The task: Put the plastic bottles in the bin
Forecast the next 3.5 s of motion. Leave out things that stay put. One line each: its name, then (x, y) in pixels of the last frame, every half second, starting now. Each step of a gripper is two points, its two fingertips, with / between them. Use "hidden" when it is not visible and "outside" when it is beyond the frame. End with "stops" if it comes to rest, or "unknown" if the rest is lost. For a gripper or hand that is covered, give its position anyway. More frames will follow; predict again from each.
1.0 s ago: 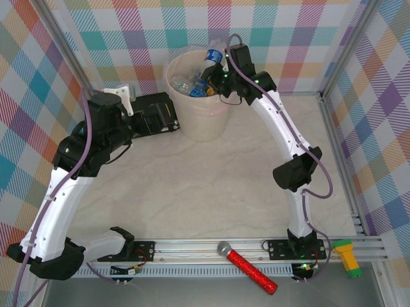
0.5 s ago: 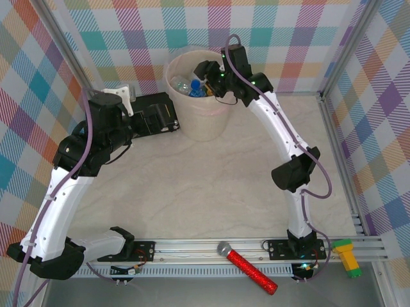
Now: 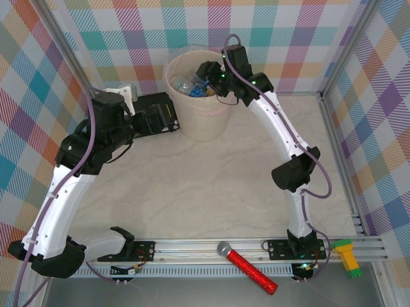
robot's left gripper: (139, 116)/(165, 110) (140, 116)/(165, 110) (128, 131)/(154, 124) (109, 155)/(135, 148) (116, 158)/(138, 153) (125, 155)/(146, 151) (130, 151)/(151, 149) (131, 151)/(152, 149)
robot's right gripper: (199, 74)/(209, 83) (199, 72)/(215, 80) (232, 88)/(256, 94) (268, 140)/(294, 143) (278, 159)/(301, 161) (273, 148)/(296, 149) stops

